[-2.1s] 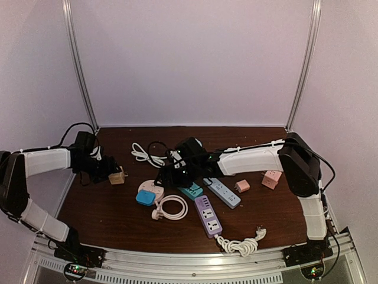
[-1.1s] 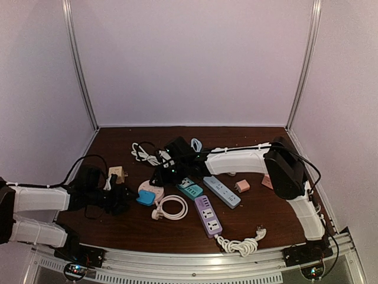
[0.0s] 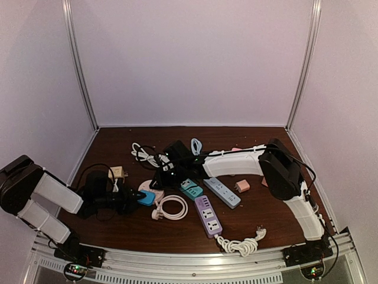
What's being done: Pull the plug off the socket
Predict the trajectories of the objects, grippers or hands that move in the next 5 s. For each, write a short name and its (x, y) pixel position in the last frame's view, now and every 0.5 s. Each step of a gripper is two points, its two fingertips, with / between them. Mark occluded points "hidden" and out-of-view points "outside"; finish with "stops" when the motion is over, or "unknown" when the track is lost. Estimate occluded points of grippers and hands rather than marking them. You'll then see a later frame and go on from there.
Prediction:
blue plug adapter: (145, 198) (147, 196) (148, 195) (148, 195) (148, 194) (148, 194) (149, 192) (151, 191) (154, 187) (143, 175) (130, 185)
robot's left gripper: (143, 202)/(145, 195) (144, 198)/(145, 193) (145, 195)/(146, 192) (145, 196)/(145, 192) (145, 195)/(145, 191) (146, 194)/(146, 191) (147, 193)/(147, 190) (148, 190)/(149, 187) (151, 188)/(151, 185) (141, 172)/(143, 169) (124, 192)/(127, 190)
robot's right gripper: (150, 187)/(154, 188) (151, 187)/(154, 188) (151, 187)/(155, 187) (152, 188)/(155, 188) (152, 187)/(155, 187) (152, 187)/(155, 187) (153, 186)/(156, 186) (154, 185)/(157, 185) (155, 183)/(158, 183) (156, 183)/(159, 183) (162, 162)/(168, 162)

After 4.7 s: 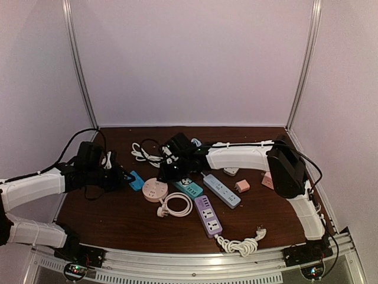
blue plug adapter: (135, 180) (126, 189) (122, 193) (126, 196) (130, 199) stops
robot's left gripper: (132, 180)/(134, 178) (122, 188)/(125, 188) (120, 188)/(123, 188) (123, 188)/(134, 189) (124, 185)/(139, 186) (119, 158)/(141, 158) (98, 137)/(119, 134) (84, 144)/(105, 142) (70, 160)/(91, 158) (73, 161)/(93, 158) (82, 155)/(102, 156)
robot's right gripper: (159, 178)/(163, 178) (171, 153)/(180, 152) (194, 152)/(206, 151) (209, 151)/(221, 151) (211, 153)/(225, 152) (220, 148)/(242, 147) (259, 134)/(281, 138) (299, 149)/(319, 157) (289, 152)/(308, 155) (287, 151)/(306, 153) (286, 151)/(306, 153)

